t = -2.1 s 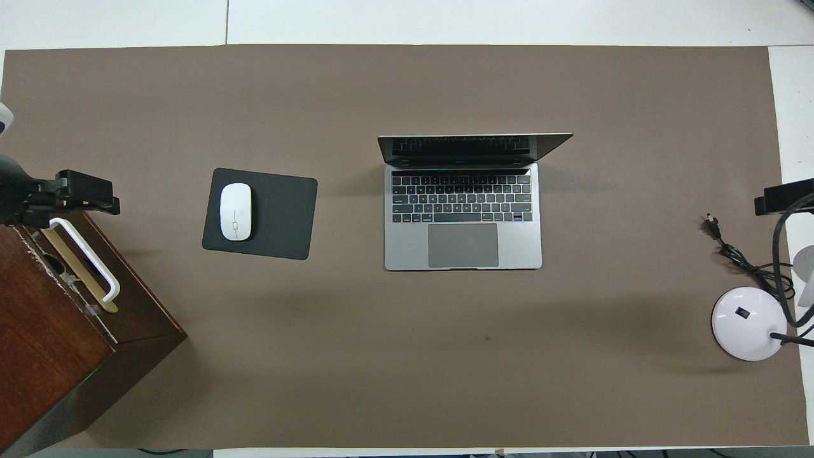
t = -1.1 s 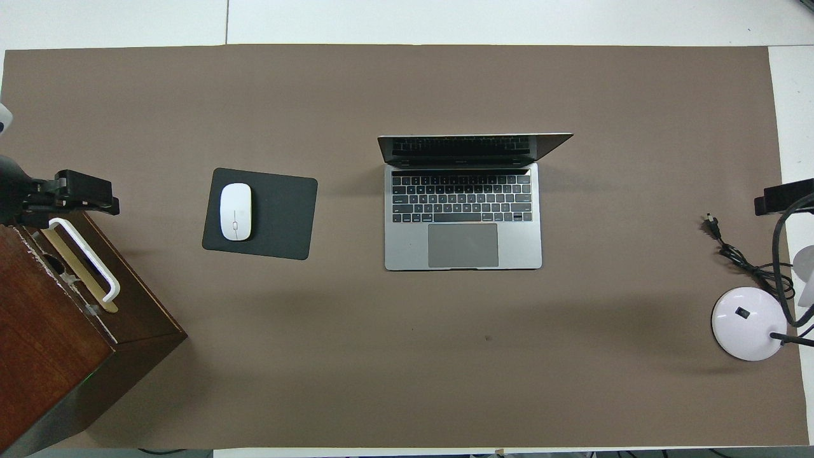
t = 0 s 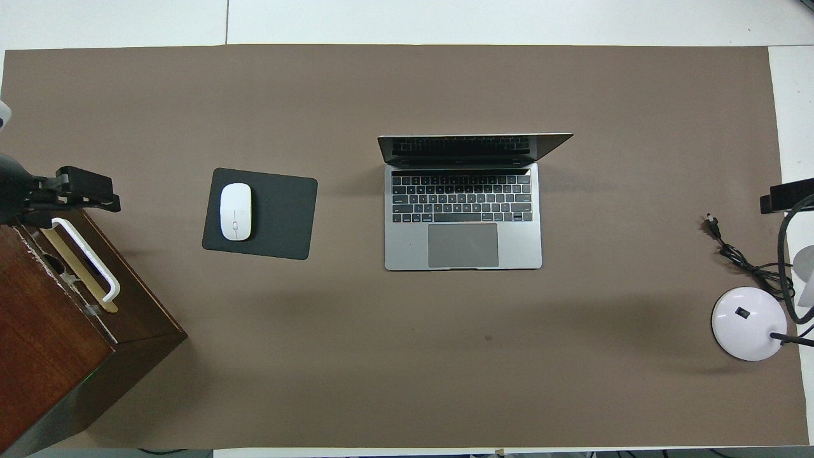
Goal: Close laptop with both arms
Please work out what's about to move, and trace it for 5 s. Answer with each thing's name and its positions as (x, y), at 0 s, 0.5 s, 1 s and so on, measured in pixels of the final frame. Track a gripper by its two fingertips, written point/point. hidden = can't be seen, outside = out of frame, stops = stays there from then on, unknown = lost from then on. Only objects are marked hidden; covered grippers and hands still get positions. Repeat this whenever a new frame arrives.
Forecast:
robot's left gripper: (111, 202)/(46, 219) (97, 206)/(76, 212) (90, 189)/(89, 189) (143, 186)/(142, 186) (232, 230)/(231, 230) (277, 257)/(276, 257) (321, 262)/(321, 261) (357, 257)/(356, 256) (372, 252)/(371, 252) (386, 253)/(385, 252) (394, 250)/(394, 250)
robot's right gripper: outside/(767, 204) outside/(767, 201) outside/(767, 192) (801, 186)/(789, 187) (786, 139)/(785, 139) (674, 94)/(674, 94) (551, 107)/(550, 107) (501, 111)/(500, 111) (476, 114)/(475, 114) (467, 114)/(467, 114) (467, 121)/(467, 121)

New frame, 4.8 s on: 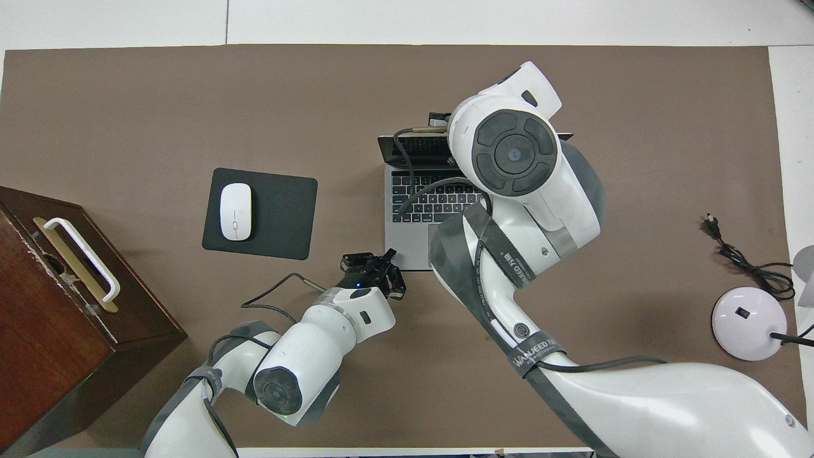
robot's right gripper: (468, 120)/(467, 120) (469, 129)/(468, 129) (480, 144)/(480, 144) (495, 170)/(494, 170) (496, 181)/(496, 181) (495, 186)/(494, 186) stops

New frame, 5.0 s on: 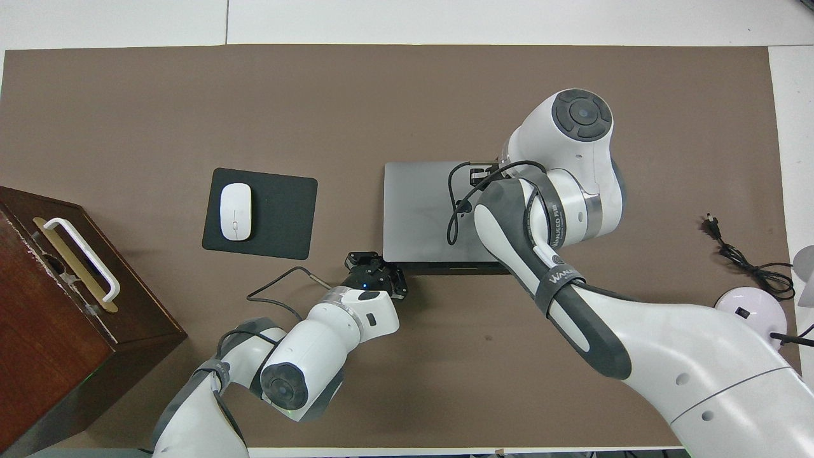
robot's left gripper: (395, 251)/(395, 251) (395, 251)/(395, 251) (395, 251)/(395, 251) (395, 251)/(395, 251) (395, 251)/(395, 251) (396, 250)/(395, 250) (396, 253)/(395, 253) (392, 260)/(392, 260) (376, 281)/(376, 280) (329, 272)/(329, 272) (242, 242)/(242, 242)
robot's right gripper: (493, 190)/(492, 190) (503, 187)/(502, 187) (578, 158)/(578, 158) (708, 158)/(707, 158) (802, 181)/(751, 177) outside/(784, 201) outside/(783, 206) outside/(781, 205) outside/(775, 204) outside/(776, 204) outside/(769, 199)

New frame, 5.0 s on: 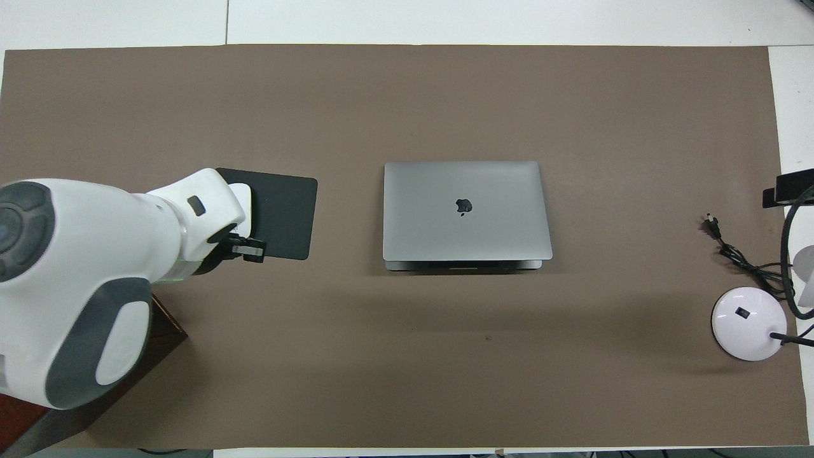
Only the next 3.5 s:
robot's left gripper: (249, 244)/(248, 244) (172, 222)/(136, 223) (120, 205)/(55, 213) (98, 186)/(29, 195) (107, 187)/(40, 195) (94, 194)/(25, 204) (89, 207)/(19, 218) (89, 211)/(19, 222)
robot's right gripper: outside/(770, 198) outside/(764, 201) outside/(764, 202) outside/(757, 203) outside/(749, 204) stops

